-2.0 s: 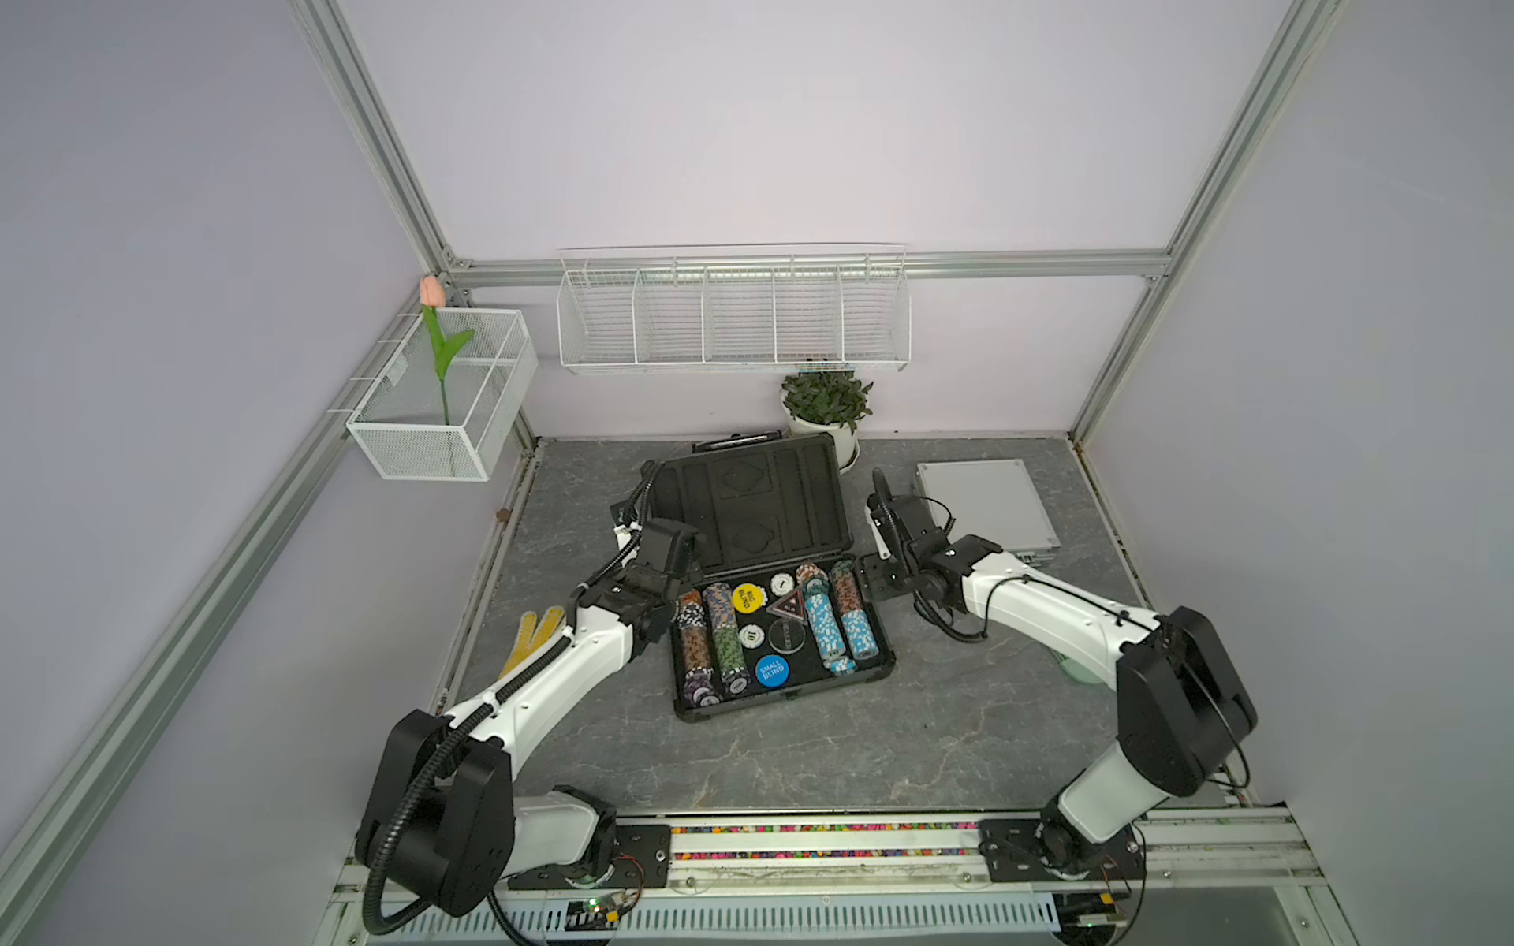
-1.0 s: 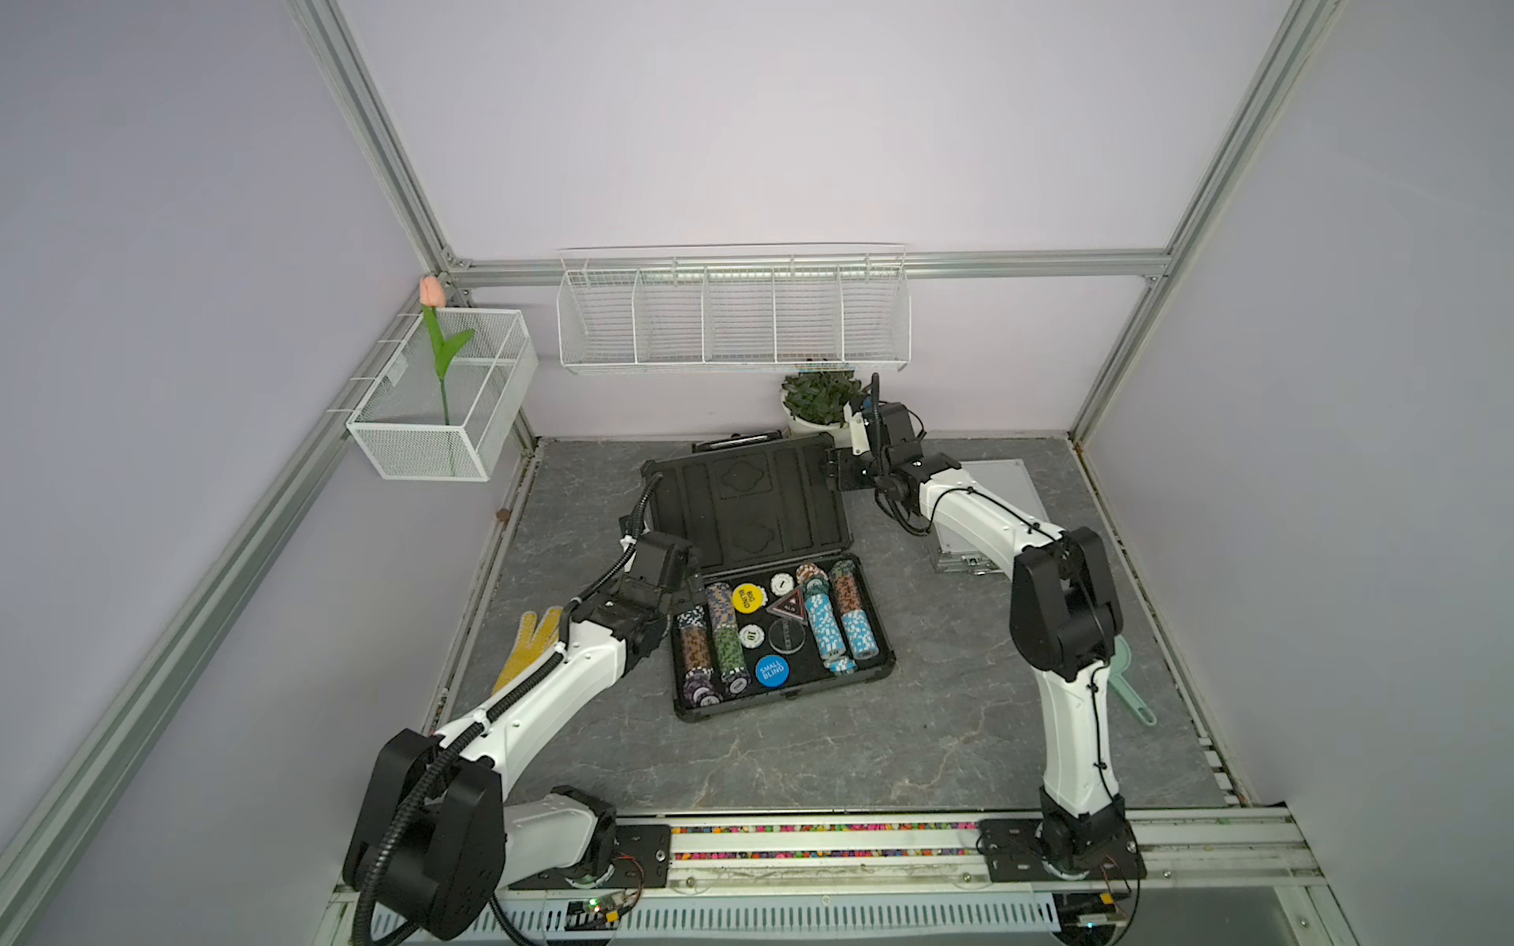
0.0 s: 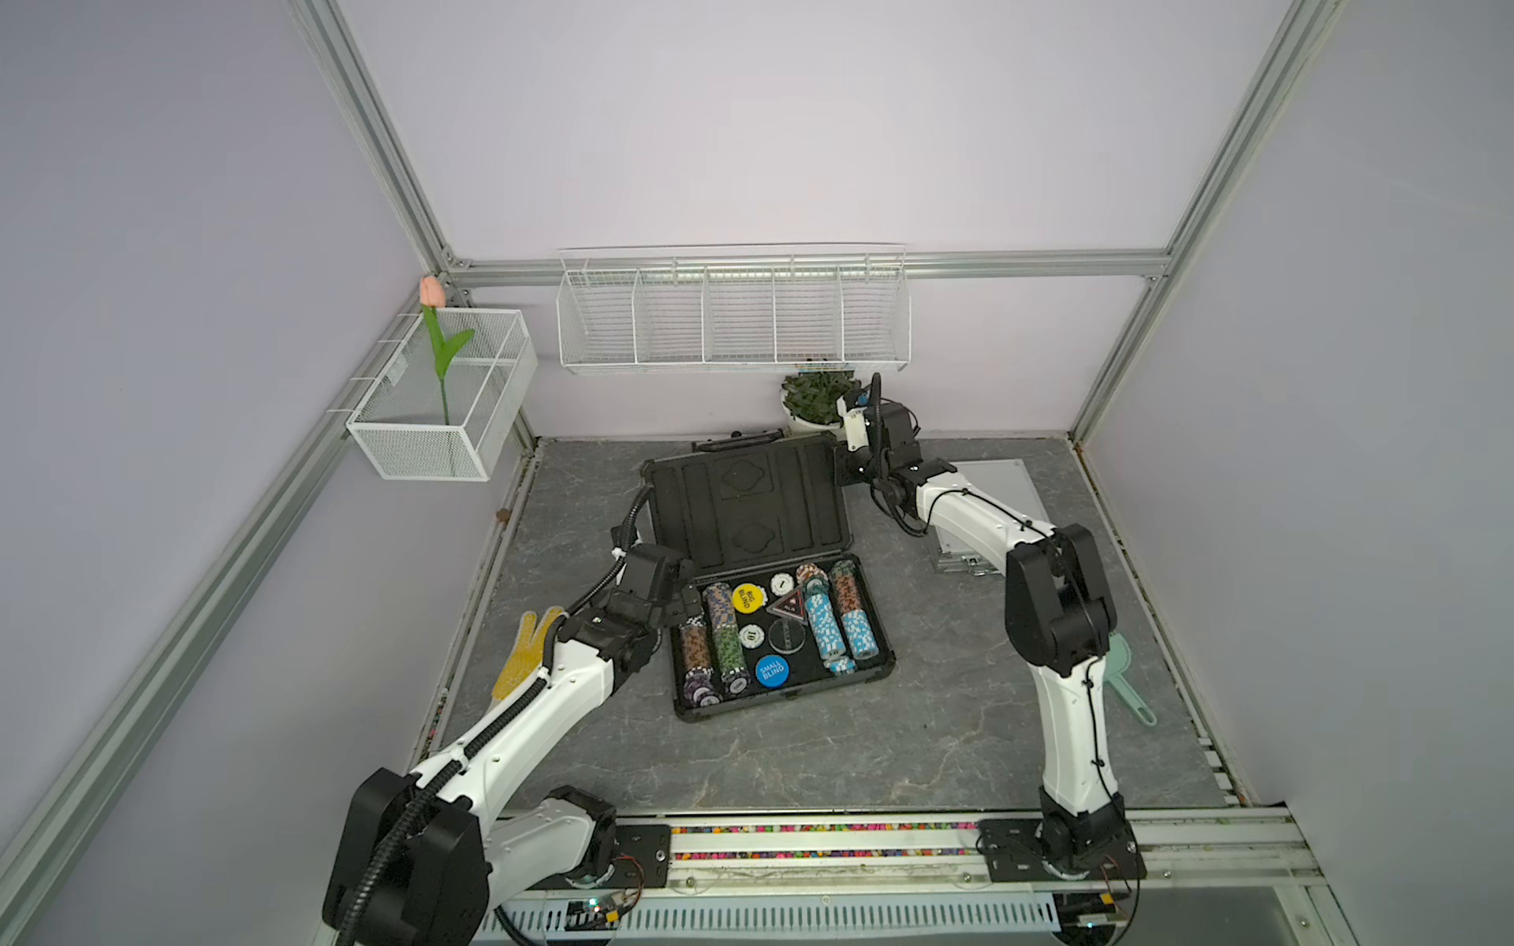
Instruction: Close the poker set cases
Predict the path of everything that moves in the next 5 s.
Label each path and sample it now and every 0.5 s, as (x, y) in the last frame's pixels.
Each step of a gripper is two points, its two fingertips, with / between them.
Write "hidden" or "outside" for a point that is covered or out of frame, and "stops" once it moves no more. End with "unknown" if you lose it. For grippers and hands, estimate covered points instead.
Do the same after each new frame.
black poker set case: (766, 575) (766, 577) (766, 579) (766, 581) (766, 582) (768, 579) (779, 559) (790, 542) (790, 543) (793, 555) (795, 569)
left gripper: (674, 594)/(693, 605) (672, 607)/(689, 619) (667, 629)/(684, 641) (669, 632)/(684, 646) (672, 634)/(687, 648) (678, 624)/(693, 638) (692, 592)/(705, 608) (703, 566)/(714, 583) (696, 561)/(710, 575) (686, 568)/(702, 582) (677, 580)/(694, 593)
right gripper: (837, 456)/(842, 480) (851, 475)/(855, 499) (856, 487)/(861, 511) (858, 494)/(863, 518) (859, 497)/(863, 520) (862, 495)/(866, 519) (875, 490)/(880, 513) (889, 486)/(893, 510) (889, 490)/(894, 514) (891, 519)/(896, 543) (890, 562)/(895, 586)

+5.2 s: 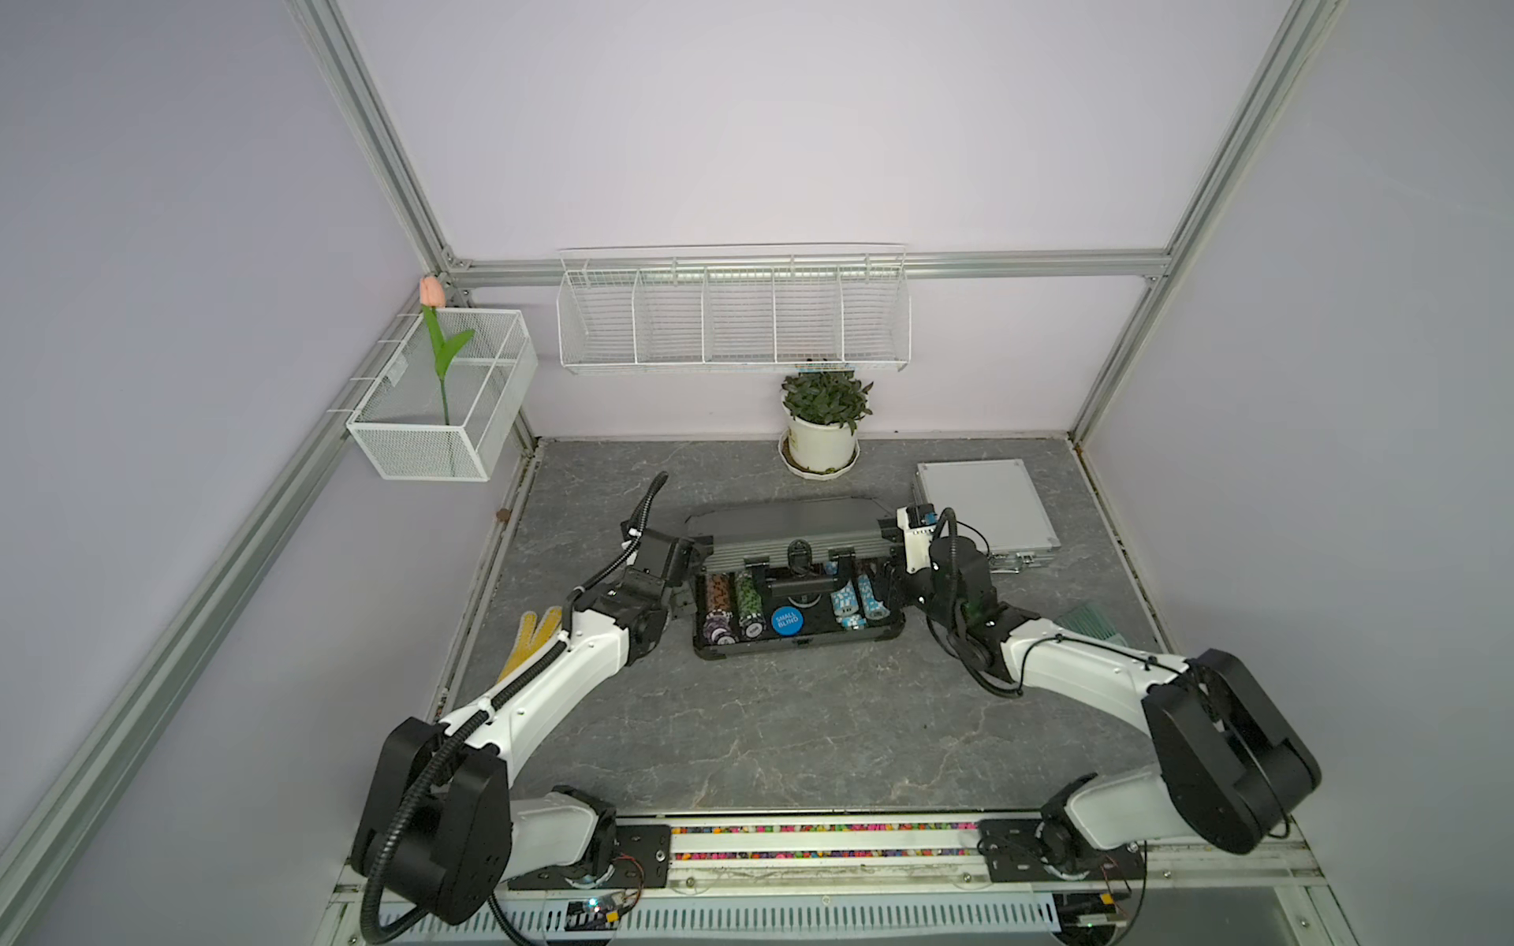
left gripper: (674, 584)/(691, 596) (669, 586)/(686, 596) (679, 569)/(696, 582) (717, 558)/(733, 575) (731, 558)/(747, 575) (735, 558)/(752, 575) (738, 558)/(754, 575) (740, 560)/(757, 577) (744, 562)/(757, 583) (761, 559)/(766, 589) (773, 552)/(778, 585)
right gripper: (889, 579)/(894, 603) (885, 605)/(894, 632) (882, 619)/(894, 647) (882, 629)/(894, 657) (871, 639)/(886, 669) (850, 647)/(869, 676) (827, 655)/(848, 681) (830, 668)/(854, 694) (836, 671)/(861, 701) (848, 649)/(870, 683) (846, 653)/(864, 681)

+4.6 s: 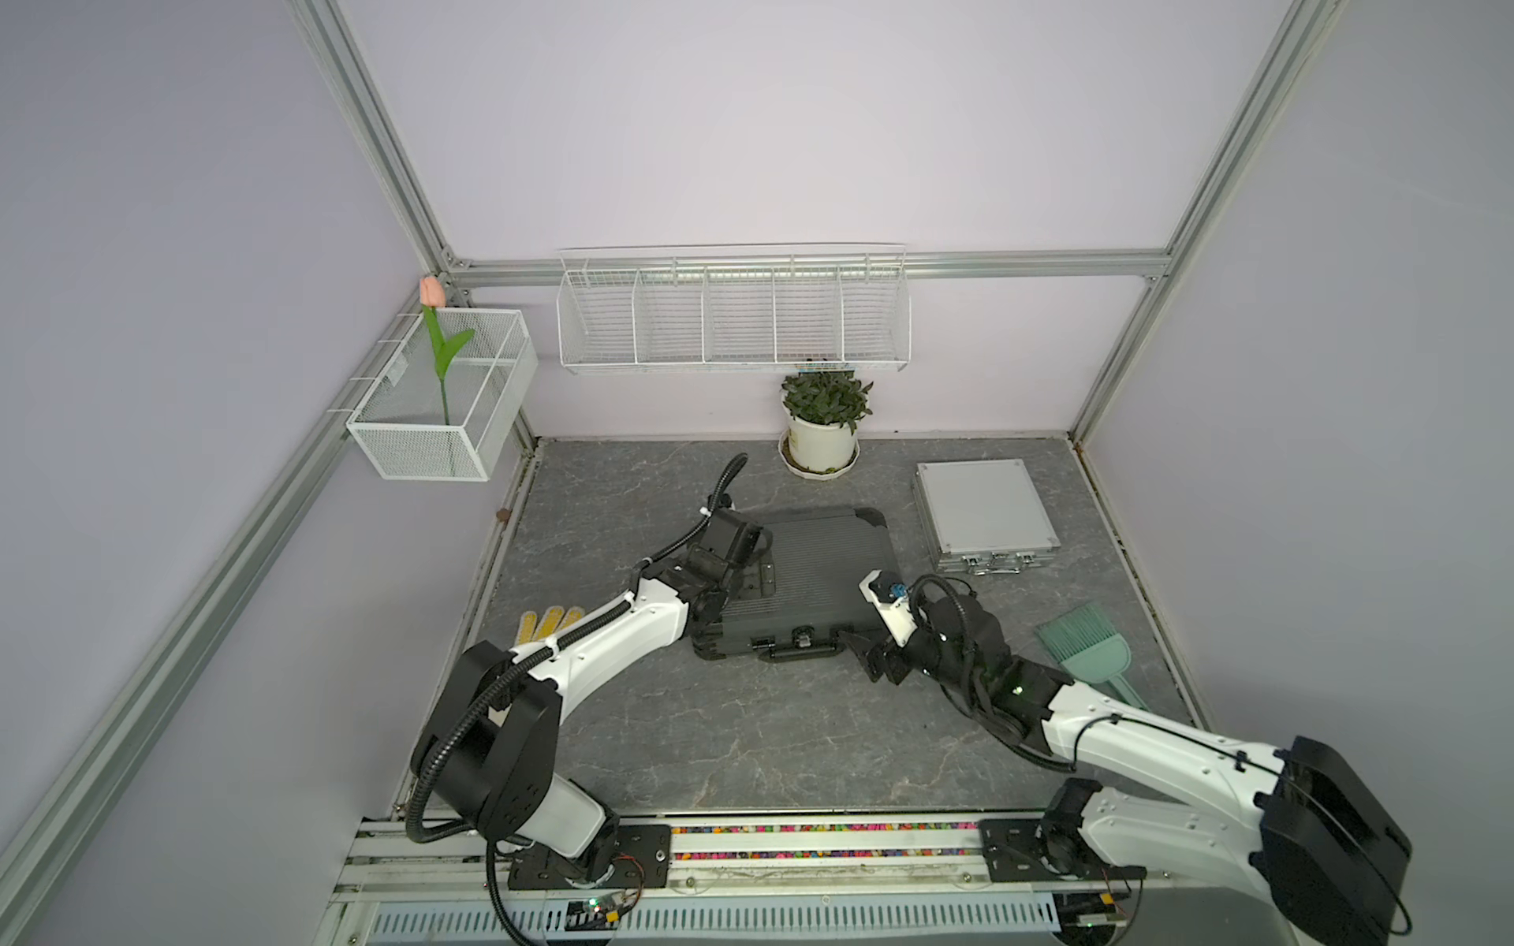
left gripper: (766, 558)/(769, 591) (775, 550)/(781, 583) (778, 549)/(785, 582) (776, 552)/(783, 582) (775, 554)/(782, 585) (771, 556)/(778, 587) (771, 556)/(778, 589) (769, 558)/(776, 591) (748, 558)/(755, 591) (678, 548)/(685, 581) (640, 549)/(648, 584)
right gripper: (852, 641)/(873, 676) (843, 658)/(860, 683) (818, 670)/(836, 694) (801, 666)/(816, 685) (801, 660)/(818, 679) (810, 649)/(829, 666) (824, 633)/(845, 649) (834, 618)/(856, 635) (849, 600)/(876, 618) (937, 587)/(952, 614) (984, 588)/(993, 621)

